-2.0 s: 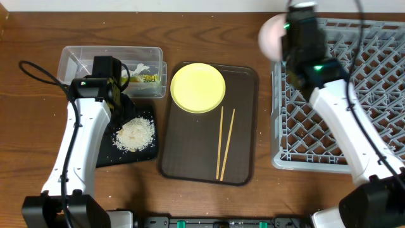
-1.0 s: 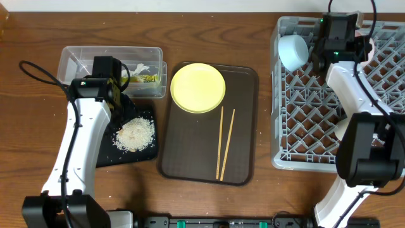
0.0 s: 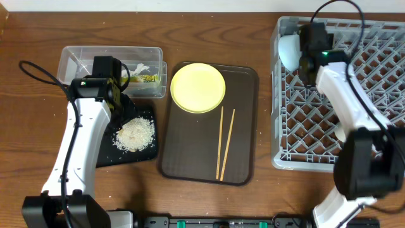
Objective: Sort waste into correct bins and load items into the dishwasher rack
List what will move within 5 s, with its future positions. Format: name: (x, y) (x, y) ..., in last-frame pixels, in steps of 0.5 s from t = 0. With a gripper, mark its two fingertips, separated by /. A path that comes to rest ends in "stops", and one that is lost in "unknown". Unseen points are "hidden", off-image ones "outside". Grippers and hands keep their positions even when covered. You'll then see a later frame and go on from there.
wooden chopstick: (228, 144) (228, 144) (228, 144) (228, 144) (237, 137) (246, 129) (282, 106) (285, 105) (289, 103) (289, 110) (261, 88)
robot's right gripper: (313, 66)/(338, 66) (249, 60)/(271, 57) (224, 122)/(241, 119) (224, 135)/(237, 134) (231, 136)/(233, 136) (247, 116)/(247, 116) (285, 92)/(285, 92) (288, 93)/(288, 93) (291, 93)/(291, 93) (291, 102)/(291, 102) (293, 99)/(293, 99)

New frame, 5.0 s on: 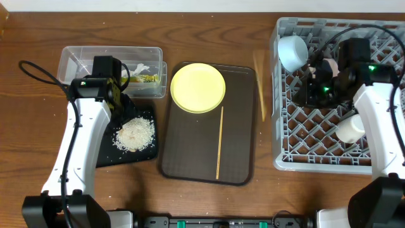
wooden chopstick: (259, 86) (260, 49) stops
wooden chopstick: (220, 142) (220, 142) (220, 142) (220, 142) (220, 142) (224, 142) (236, 137) (283, 102) (299, 106) hidden hidden
robot's right gripper: (294, 98)/(294, 98) (297, 92)/(297, 92) (279, 88)/(289, 87) (229, 106)/(242, 101) (217, 132)/(232, 129) (221, 139)/(223, 139) (235, 131)/(235, 131) (287, 94)/(287, 94) (297, 101)/(298, 101) (290, 73)/(304, 73) (267, 22)/(286, 19)

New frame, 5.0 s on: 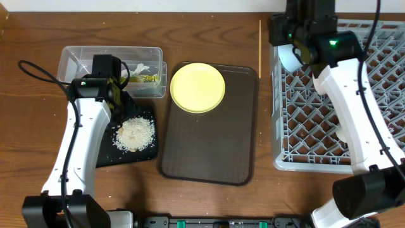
wooden chopstick: (260, 49) (260, 49) (260, 49) (260, 49) (260, 49) (256, 49) (252, 48) hidden (261, 38) (282, 49) (293, 77)
robot's right gripper: (268, 22)/(286, 19) (248, 29)/(262, 26) (252, 43)/(265, 42) (254, 54)/(267, 53) (253, 59)/(265, 59) (251, 61)/(256, 61) (253, 62)/(254, 62) (257, 61)/(257, 61) (264, 49)/(264, 49) (290, 63)/(290, 63) (296, 93)/(296, 93)

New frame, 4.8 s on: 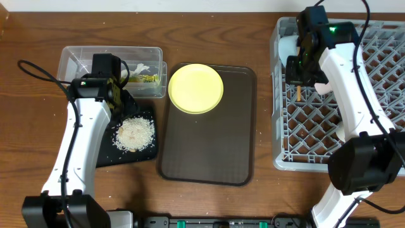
wooden chopstick: (298, 68) (287, 89) (288, 93) (289, 102) (289, 112) (290, 113) hidden hidden hidden hidden (290, 113)
yellow plate: (196, 89) (196, 89) (196, 89) (196, 89) (196, 89) (196, 89) (196, 89) (196, 89) (201, 89) (217, 87) (231, 87)
robot's right gripper: (298, 84)/(298, 84) (290, 103)/(290, 103) (293, 109)/(294, 109) (288, 109)/(303, 109) (287, 107)/(301, 107) (283, 101)/(296, 101) (221, 60)/(237, 55) (214, 83)/(227, 81) (223, 88)/(223, 88) (251, 64)/(251, 64) (251, 70)/(259, 69)

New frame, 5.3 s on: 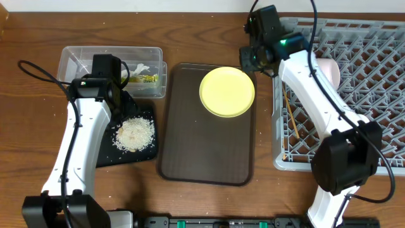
yellow plate: (227, 92) (227, 92) (227, 92) (223, 92) (217, 95) (222, 98) (261, 70) (317, 82) (322, 94) (314, 92) (311, 89)
robot's right gripper: (243, 61)/(256, 59) (242, 74)/(255, 73) (243, 82)/(256, 80) (237, 93)/(248, 91) (239, 101)/(247, 100) (243, 100)/(243, 100) (297, 62)/(297, 62) (369, 72)/(369, 72) (355, 86)/(355, 86) (307, 76)/(323, 74) (292, 82)/(318, 81)

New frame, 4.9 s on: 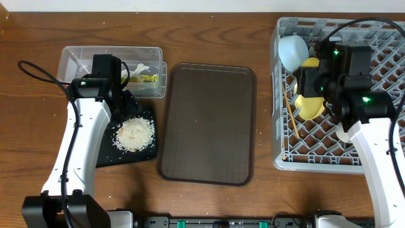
robot's left gripper: (104, 127)/(129, 110) (109, 139)/(138, 125) (114, 150)/(143, 140) (120, 150)/(151, 144) (113, 154)/(148, 150) stops
robot's right gripper: (296, 76)/(320, 75) (289, 98)/(316, 100) (291, 117)/(317, 123) (287, 131)/(323, 134) (290, 146)/(326, 147) (290, 146)/(326, 147) (296, 138)/(333, 137) (291, 133)/(329, 125) (288, 131)/(324, 125) stops

